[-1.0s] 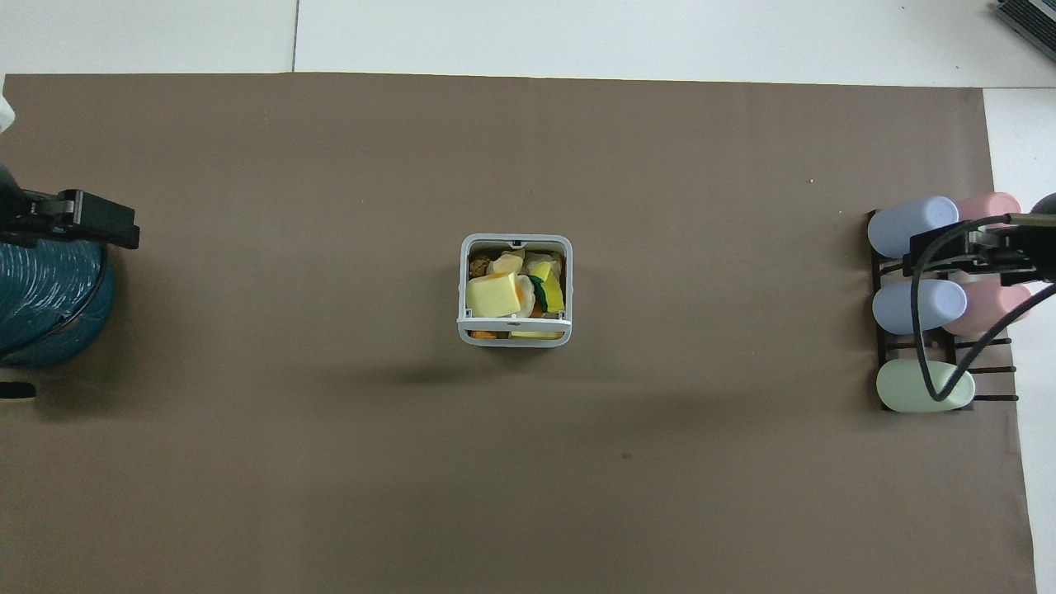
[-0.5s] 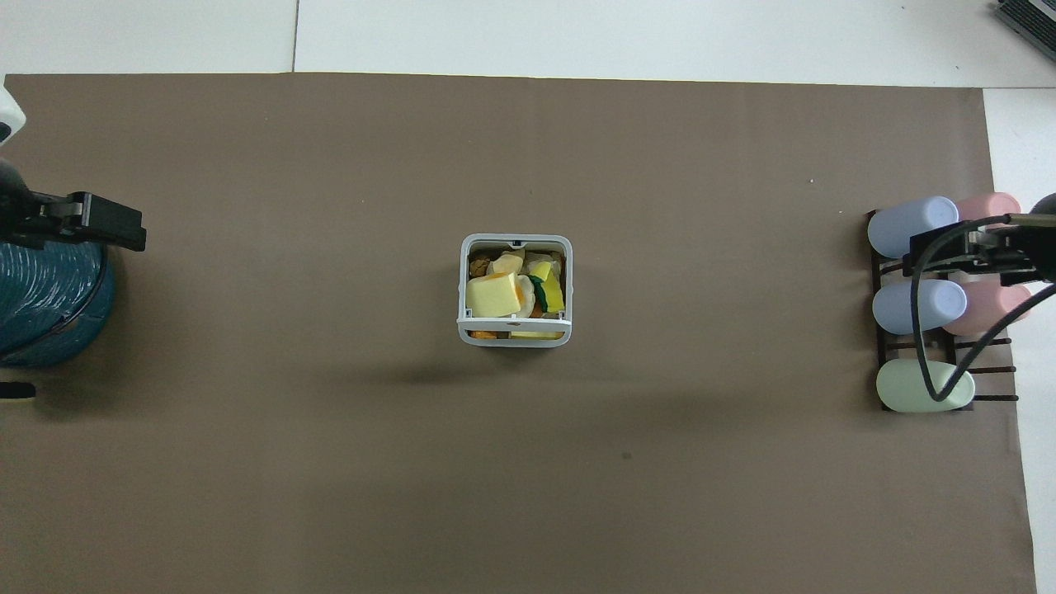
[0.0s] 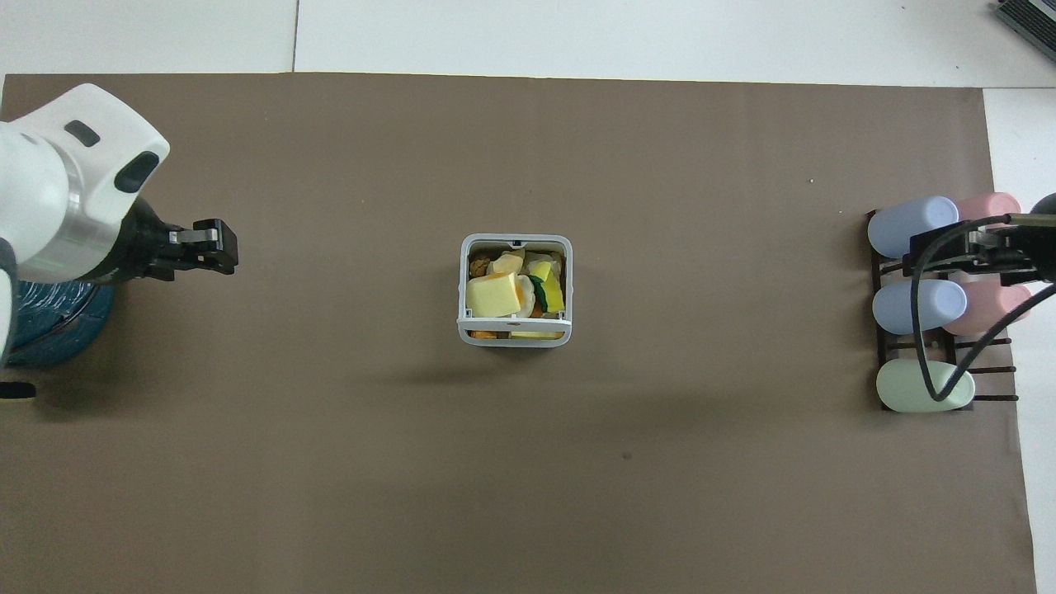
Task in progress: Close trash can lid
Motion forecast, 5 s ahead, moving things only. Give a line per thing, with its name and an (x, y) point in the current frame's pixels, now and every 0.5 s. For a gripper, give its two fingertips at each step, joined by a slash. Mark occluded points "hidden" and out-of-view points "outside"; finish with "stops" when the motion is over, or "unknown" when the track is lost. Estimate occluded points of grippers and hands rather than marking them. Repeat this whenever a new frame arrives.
white trash can lid: (515, 328) (515, 328) (515, 328) (515, 327) (515, 321) (515, 295) stops
robot's left gripper: (225, 260)/(167, 268) (328, 309)/(312, 314) (427, 362)/(425, 363) (495, 385)/(492, 386) (517, 325)/(516, 326) (517, 277)/(516, 279) (517, 258)/(516, 260) (514, 251)/(513, 252) (514, 248)/(512, 250) (421, 223)/(416, 227) (275, 258)/(265, 261)

